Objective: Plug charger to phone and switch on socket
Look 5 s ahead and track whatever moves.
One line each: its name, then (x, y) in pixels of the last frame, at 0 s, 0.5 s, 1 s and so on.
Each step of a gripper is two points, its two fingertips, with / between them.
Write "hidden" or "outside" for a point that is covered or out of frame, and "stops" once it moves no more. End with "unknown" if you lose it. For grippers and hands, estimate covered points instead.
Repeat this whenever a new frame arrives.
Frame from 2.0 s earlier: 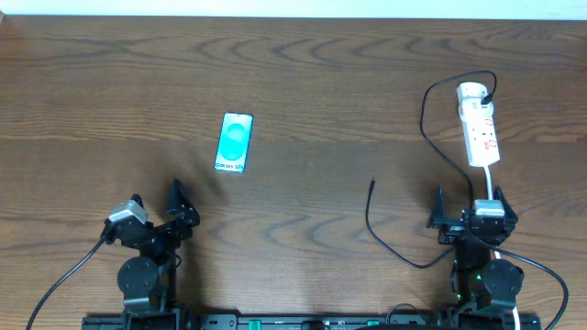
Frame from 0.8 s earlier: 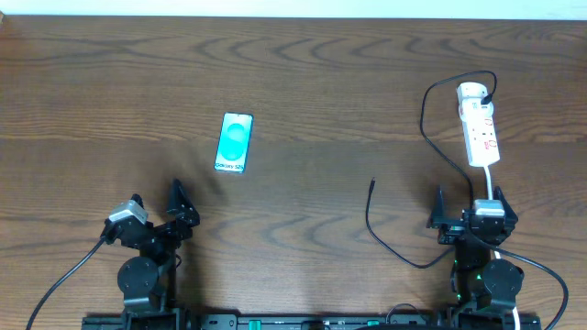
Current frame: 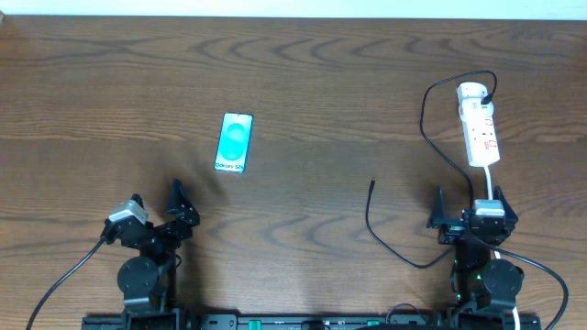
robot's left gripper: (140, 196)/(177, 182) (140, 195)/(176, 181) (145, 180)/(187, 173) (149, 120)/(192, 113) (158, 110)/(201, 105) (170, 107)/(212, 107) (191, 105)/(231, 107) (188, 101)/(233, 103) (199, 118)/(242, 116) (205, 133)/(246, 131) (206, 131)/(247, 129)

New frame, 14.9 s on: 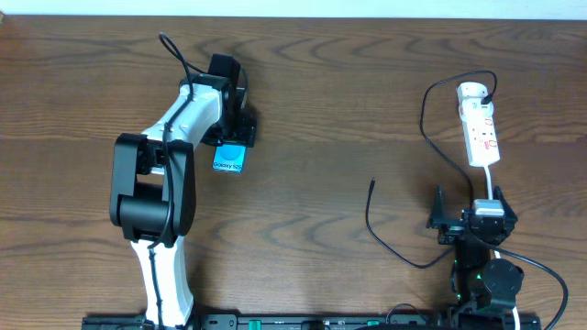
blue-screen smartphone: (232, 143) (232, 143) (232, 143) (232, 143) (232, 143) (232, 145) (234, 140) (238, 127) (253, 118) (254, 106) (257, 98)
robot's left gripper: (218, 139)/(248, 142) (220, 139)/(246, 142) (220, 139)/(246, 142) (220, 139)/(246, 142) (220, 139)/(246, 142) (220, 140)/(245, 143) (223, 138)/(249, 140) (224, 117)/(252, 113) (246, 123)/(266, 102) (246, 123)/(251, 90) (257, 116)/(257, 81)

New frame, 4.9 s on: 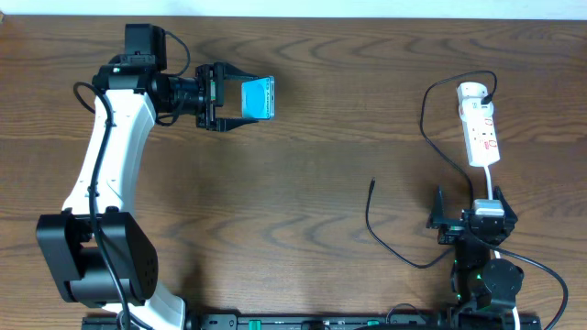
blue-screen smartphone: (257, 98) (259, 97) (251, 100) (239, 119) (228, 137) (224, 142) stops
robot's left gripper: (256, 116)/(256, 81) (258, 115)/(258, 80) (255, 116)/(255, 81) (227, 137)/(235, 107) (216, 150)/(231, 123) (204, 154)/(220, 128) stops
robot's right gripper: (438, 187)/(492, 188) (438, 187)/(492, 188) (438, 187)/(492, 188) (438, 187)/(492, 188) (438, 187)/(492, 188) (438, 187)/(492, 188) (435, 182)/(489, 181) (430, 171)/(482, 163) (410, 122)/(446, 124) (366, 118)/(406, 125) (321, 74)/(349, 84)

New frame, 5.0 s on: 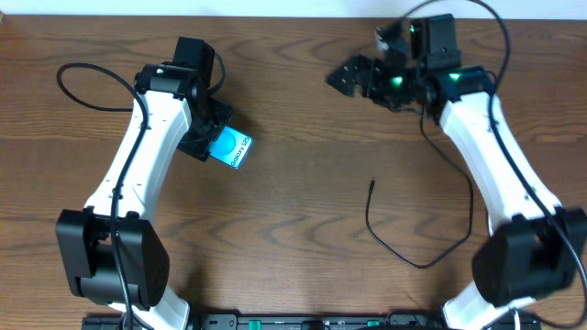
blue-screen smartphone: (222, 142) (223, 140) (230, 136) (242, 130) (249, 122) (254, 124) (260, 126) stops
robot's left gripper: (204, 151)/(220, 125) (206, 148)/(221, 122) (218, 147)/(230, 119) (235, 144)/(245, 114) (243, 136)/(251, 106) (245, 136)/(249, 106) (256, 141)/(258, 111) (259, 140)/(260, 110) (260, 139)/(258, 109) stops
robot's right gripper: (321, 74)/(349, 84) (293, 85)/(308, 98) (281, 92)/(300, 104) (277, 97)/(297, 107) (267, 105)/(287, 113) (266, 108)/(283, 114) (260, 113)/(277, 117) (263, 113)/(276, 116) (265, 113)/(274, 116) stops

